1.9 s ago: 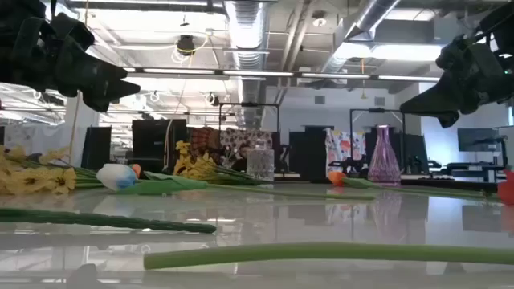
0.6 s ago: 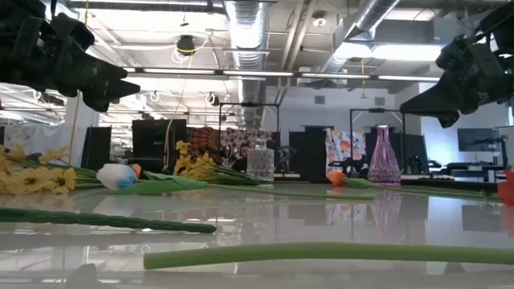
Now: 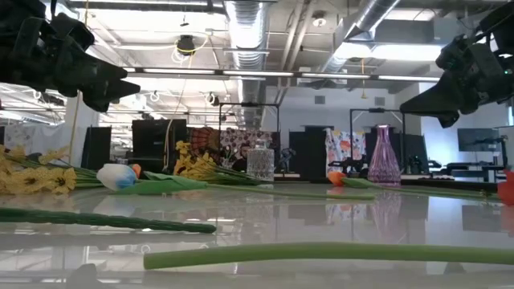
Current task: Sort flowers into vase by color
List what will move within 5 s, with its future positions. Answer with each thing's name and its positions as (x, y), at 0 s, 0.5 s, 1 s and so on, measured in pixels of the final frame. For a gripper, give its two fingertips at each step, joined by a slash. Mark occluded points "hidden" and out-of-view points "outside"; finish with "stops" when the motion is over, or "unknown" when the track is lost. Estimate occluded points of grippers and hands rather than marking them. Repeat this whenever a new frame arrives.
red flower bunch: (508, 188) (508, 188) (508, 188) (508, 188) (508, 188) (508, 188) (508, 188) (447, 141) (347, 62) (360, 55) (372, 49)
robot's left gripper: (138, 89)/(126, 77) (140, 80)/(129, 68) (143, 74)/(134, 57) (164, 69)/(157, 57) (180, 79)/(173, 70) (177, 85)/(168, 76) (175, 89)/(163, 79) (174, 91)/(163, 80) (174, 92)/(164, 79) (174, 94)/(167, 80) (173, 99)/(165, 86)
robot's right gripper: (403, 110)/(402, 112) (403, 110)/(402, 112) (394, 73)/(393, 76) (384, 15)/(383, 21) (511, 64)/outside outside outside (476, 183)/(481, 184) (356, 70)/(357, 71) (369, 68)/(369, 68) (372, 60)/(372, 61)

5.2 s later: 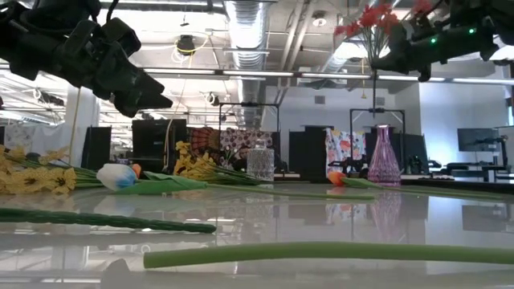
red flower bunch: (377, 47) (377, 66) (377, 85) (377, 104) stops
red flower bunch: (92, 219) (92, 219) (92, 219) (92, 219) (92, 219) (92, 219) (92, 219) (92, 219) (100, 218) (108, 218) (185, 157)
robot's left gripper: (170, 104)/(163, 91) (170, 106)/(164, 94) (171, 107)/(166, 95) (171, 107)/(166, 94) (170, 109)/(164, 98) (167, 115)/(160, 105) (163, 120)/(155, 111) (153, 134)/(143, 127) (151, 135)/(140, 127) (150, 136)/(139, 127) (151, 138)/(143, 128)
robot's right gripper: (373, 66)/(373, 66) (374, 70)/(375, 70) (376, 87)/(377, 87) (381, 108)/(388, 111) (385, 78)/(394, 91) (389, 4)/(385, 47) outside outside outside outside (115, 154)/(117, 154)

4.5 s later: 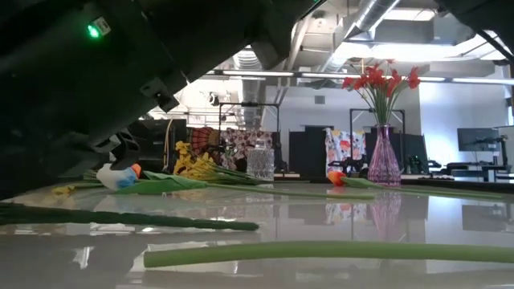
red flower bunch: (108, 218) (185, 157) (262, 96) (339, 35) (334, 29) (285, 16) (226, 22) (222, 28) (220, 29) (209, 31) (199, 33)
robot's left gripper: (150, 136)/(139, 127) (151, 138)/(143, 128) (153, 139)/(149, 133) (157, 135)/(157, 131) (161, 129)/(161, 125) (195, 60)/(186, 44) (227, 65)/(221, 49) (237, 47)/(229, 30) (233, 51)/(233, 51) (199, 63)/(199, 63) (194, 72)/(194, 72)
robot's right gripper: outside (115, 154)/(117, 154) (286, 57)/(286, 57) (331, 31)/(331, 32) (327, 30)/(327, 31) outside outside outside outside outside/(196, 8) (184, 26)/(197, 43)

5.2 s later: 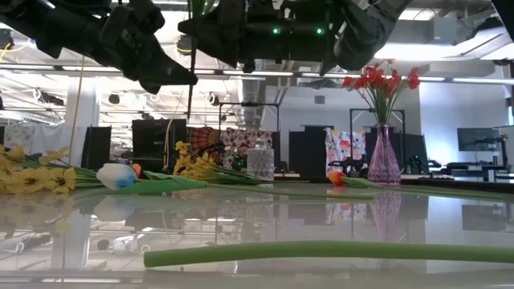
red flower bunch: (194, 34) (192, 32) (266, 26) (338, 36) (353, 46) (354, 55) (356, 65) (362, 64) (371, 62) (374, 63) (361, 71)
robot's left gripper: (196, 80)/(196, 80) (199, 74)/(198, 73) (179, 103)/(177, 101) (181, 100)/(179, 98) stops
robot's right gripper: (183, 26)/(196, 43) (188, 45)/(191, 49) (259, 50)/(259, 50) (353, 72)/(354, 72) (368, 83)/(369, 83) (367, 84)/(368, 84) (367, 101)/(368, 101) (366, 101)/(372, 99) (373, 92)/(383, 90) (374, 97)/(385, 95) (376, 97)/(385, 96)

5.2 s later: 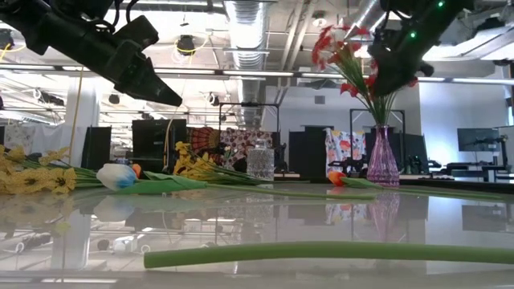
robot's left gripper: (180, 103)/(180, 102) (181, 104)/(181, 102) (181, 104)/(181, 103) (180, 105)/(180, 103) (181, 105)/(182, 105) (181, 106)/(181, 105) (181, 106)/(181, 105) (181, 106)/(181, 105) (181, 106)/(181, 105) (181, 106)/(181, 105) (178, 113)/(178, 113)
robot's right gripper: (370, 95)/(377, 96) (324, 80)/(329, 80) (337, 69)/(337, 69) (362, 75)/(362, 75) (336, 81)/(336, 81) (333, 79)/(333, 79) (366, 97)/(366, 97) (361, 92)/(361, 92) (362, 60)/(362, 60) (360, 48)/(360, 48) (355, 57)/(355, 57)

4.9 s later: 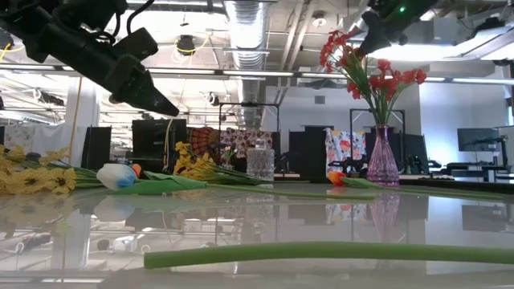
red flower bunch: (360, 78) (359, 85) (360, 85) (360, 85) (360, 87) (369, 89) stops
robot's left gripper: (177, 114)/(177, 113) (179, 113)/(179, 112) (179, 111)/(180, 111) (180, 111)/(180, 110) (178, 114)/(178, 113) (178, 114)/(178, 114) (177, 116)/(177, 115) (176, 116)/(176, 116) (177, 117)/(175, 117) (171, 125)/(167, 124) (165, 131)/(160, 128)
robot's right gripper: (357, 56)/(357, 56) (357, 70)/(357, 70) (366, 83)/(366, 83) (358, 48)/(358, 48) (352, 67)/(353, 67) (371, 87)/(371, 87) (370, 108)/(370, 108) (371, 73)/(371, 73) (347, 14)/(347, 14) (380, 80)/(380, 81) (382, 142)/(386, 143)

